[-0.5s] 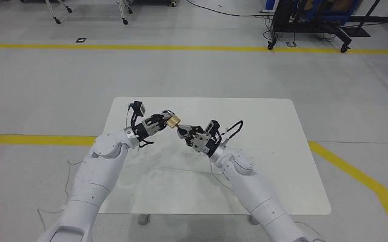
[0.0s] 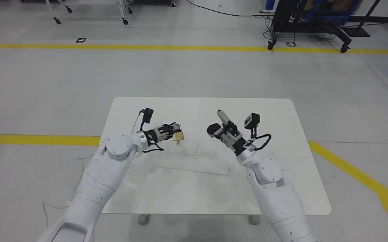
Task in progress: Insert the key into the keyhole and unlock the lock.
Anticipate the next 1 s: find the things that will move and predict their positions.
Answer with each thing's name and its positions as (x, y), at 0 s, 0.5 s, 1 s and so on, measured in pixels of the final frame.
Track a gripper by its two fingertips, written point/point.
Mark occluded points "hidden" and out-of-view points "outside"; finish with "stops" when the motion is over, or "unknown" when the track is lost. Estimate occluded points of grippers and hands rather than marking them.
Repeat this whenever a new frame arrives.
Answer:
brass padlock: (178, 134) (188, 147) (187, 146)
small silver key: (178, 142) (191, 153) (190, 153)
robot's left gripper: (182, 126)/(182, 126) (180, 145)/(192, 139) (168, 108)/(183, 111)
robot's right gripper: (221, 110)/(210, 127) (235, 108)/(220, 125) (245, 100)/(227, 113)

